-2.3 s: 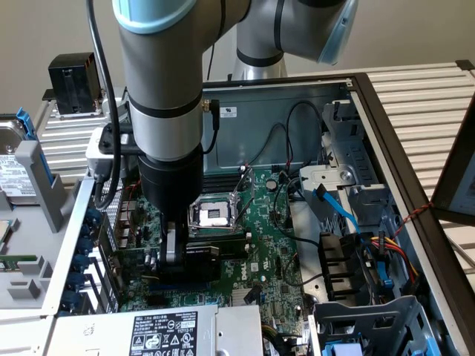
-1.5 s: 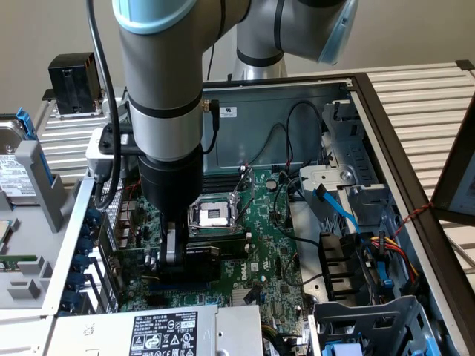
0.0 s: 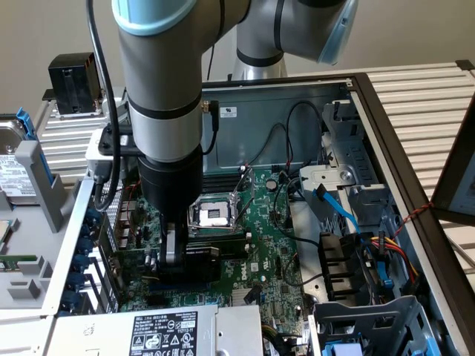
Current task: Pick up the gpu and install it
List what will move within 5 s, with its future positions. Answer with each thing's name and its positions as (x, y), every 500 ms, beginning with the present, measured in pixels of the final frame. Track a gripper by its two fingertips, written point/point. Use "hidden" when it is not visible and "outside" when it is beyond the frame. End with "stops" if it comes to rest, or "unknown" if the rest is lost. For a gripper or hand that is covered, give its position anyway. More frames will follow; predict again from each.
black two-finger gripper: (176, 275)/(177, 267) (176, 275)/(176, 267) (176, 276)/(176, 267) (175, 276)/(176, 268) (175, 276)/(176, 268) (175, 277)/(176, 268) (174, 277)/(175, 269) (173, 277)/(174, 264) (171, 275)/(173, 257) (169, 265)/(171, 242) (167, 257)/(170, 233)

